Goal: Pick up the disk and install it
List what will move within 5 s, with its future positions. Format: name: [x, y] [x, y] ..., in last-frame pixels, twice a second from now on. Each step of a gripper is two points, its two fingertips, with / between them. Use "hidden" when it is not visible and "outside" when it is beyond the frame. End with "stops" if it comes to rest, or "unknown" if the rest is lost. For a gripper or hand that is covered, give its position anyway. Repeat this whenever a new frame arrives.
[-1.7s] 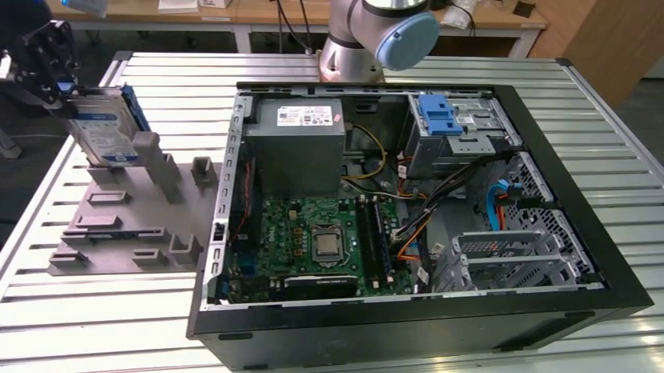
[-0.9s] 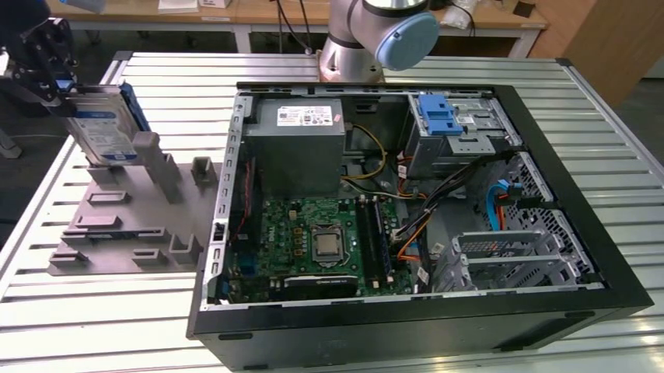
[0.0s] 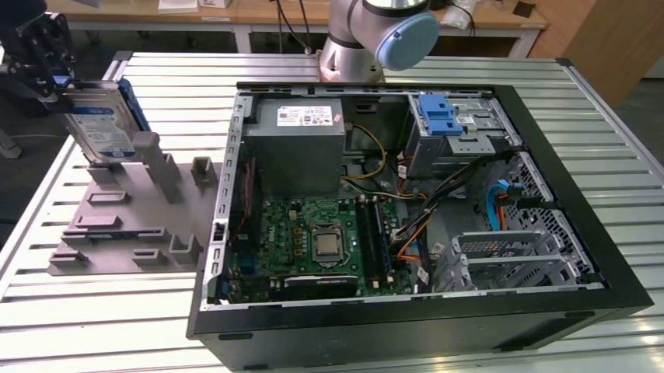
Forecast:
hard disk in blue caddy: [106, 123] [106, 123] [105, 122] [105, 120] [104, 119] [104, 119] [104, 119] [103, 118] [102, 116] [100, 111] [98, 108]
gripper: [76, 99]/[67, 111] [75, 99]/[67, 111] [75, 97]/[66, 110] [74, 95]/[65, 108] [73, 95]/[65, 108] [73, 95]/[64, 107] [73, 94]/[64, 107] [72, 94]/[64, 106] [69, 88]/[60, 100] [66, 84]/[57, 96] [65, 82]/[56, 95]

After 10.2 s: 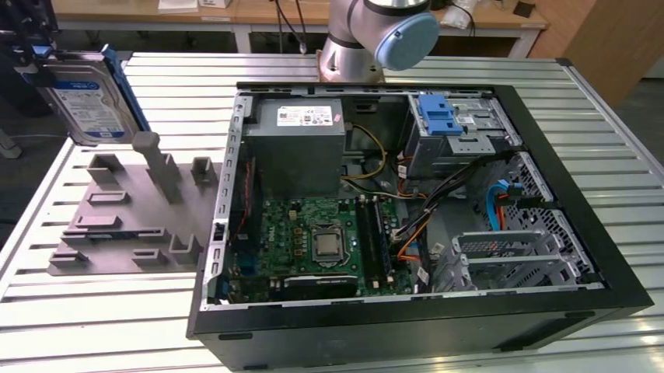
hard disk in blue caddy: [93, 99] [93, 98] [92, 97] [92, 96] [91, 95] [91, 94] [90, 91] [87, 86] [85, 82] stops
gripper: [59, 73]/[49, 85] [58, 71]/[48, 84] [58, 71]/[48, 83] [57, 70]/[47, 82] [57, 69]/[47, 81] [56, 68]/[46, 81] [53, 63]/[43, 75] [48, 55]/[37, 67] stops

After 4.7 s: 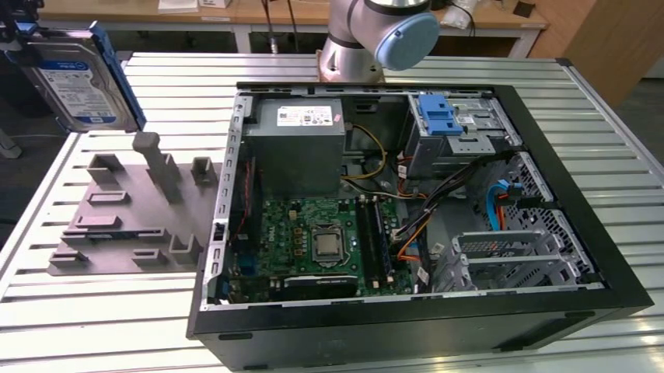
hard disk in blue caddy: [85, 82] [83, 78] [81, 74] [79, 71] [77, 67] [74, 63] [70, 56] [61, 40] [57, 32] stops
gripper: [46, 53]/[36, 65] [45, 51]/[34, 63] [42, 46]/[31, 58] [39, 41]/[28, 53] [37, 37]/[25, 49] [33, 31]/[21, 43] [30, 26]/[18, 37] [17, 5]/[4, 16] outside stops

